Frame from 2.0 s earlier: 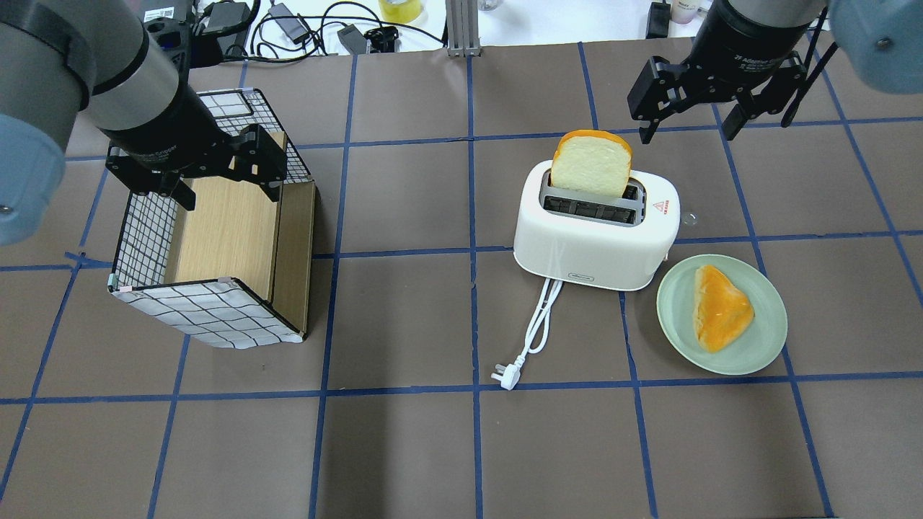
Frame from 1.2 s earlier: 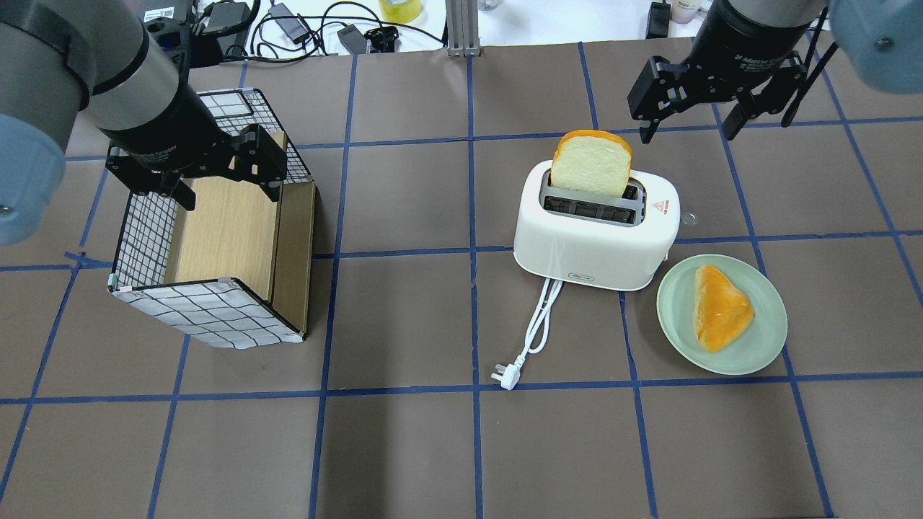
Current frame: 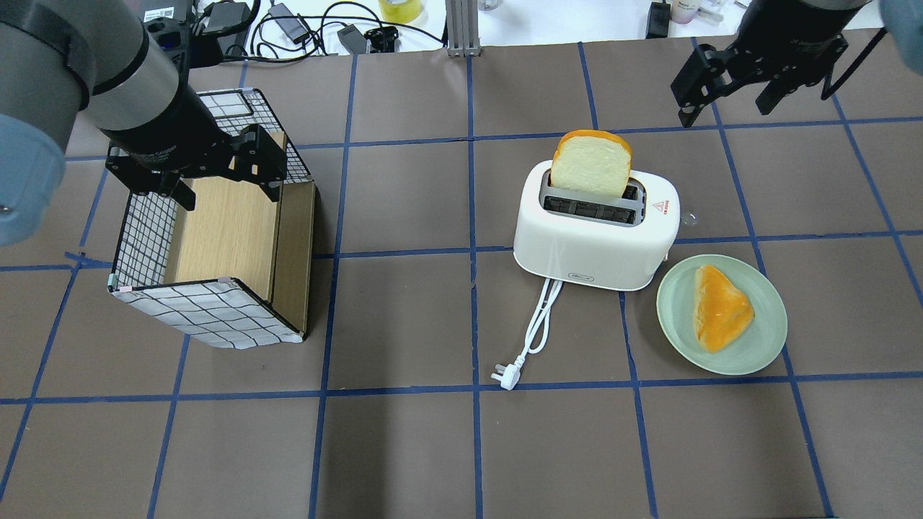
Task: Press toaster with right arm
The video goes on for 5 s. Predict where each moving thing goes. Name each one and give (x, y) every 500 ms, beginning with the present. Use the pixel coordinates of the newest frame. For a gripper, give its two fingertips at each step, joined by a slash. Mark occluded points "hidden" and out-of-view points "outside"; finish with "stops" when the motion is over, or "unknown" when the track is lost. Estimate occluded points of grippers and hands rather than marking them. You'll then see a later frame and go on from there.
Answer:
robot's right gripper: (689, 119)/(760, 109) (728, 128)/(787, 121) (708, 164)/(736, 161) (723, 186)/(729, 186) (714, 195)/(714, 195) (695, 196)/(695, 196) (689, 194)/(689, 194) (686, 211)/(687, 211) stops

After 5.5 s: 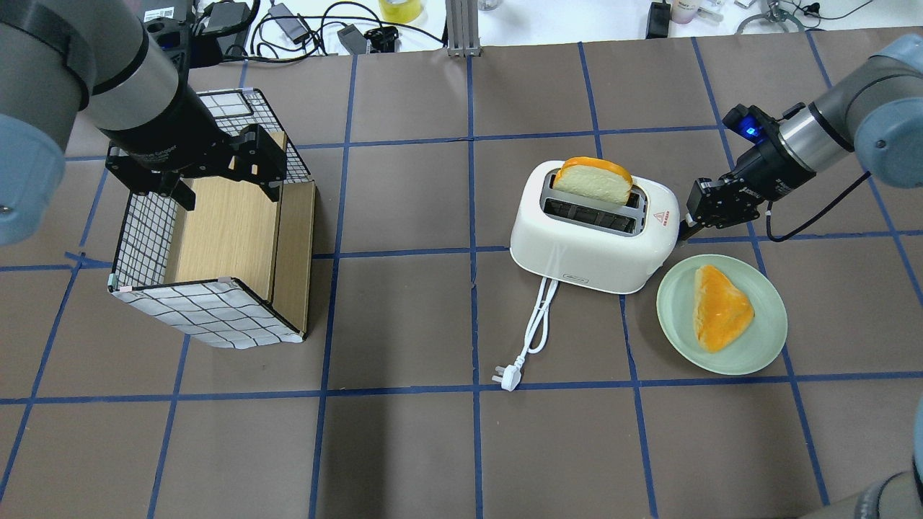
square bread slice: (593, 189) (592, 191) (590, 193) (588, 182) (588, 173) stops
robot's right gripper: (681, 230)/(681, 230) (678, 235)/(679, 235) (682, 238)/(682, 238) (689, 225)/(689, 225) (703, 208)/(703, 208) (768, 169)/(768, 170) (806, 143)/(806, 143) (744, 134)/(744, 135) (690, 132)/(691, 132) (657, 130)/(685, 134) (640, 126)/(716, 130)

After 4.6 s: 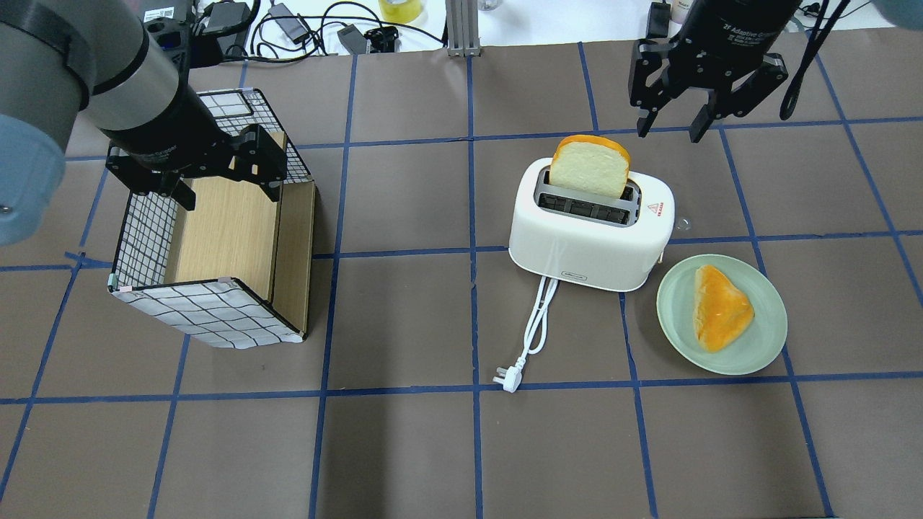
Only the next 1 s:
robot's right gripper: (647, 129)/(690, 135) (651, 127)/(730, 128) (655, 127)/(735, 128)

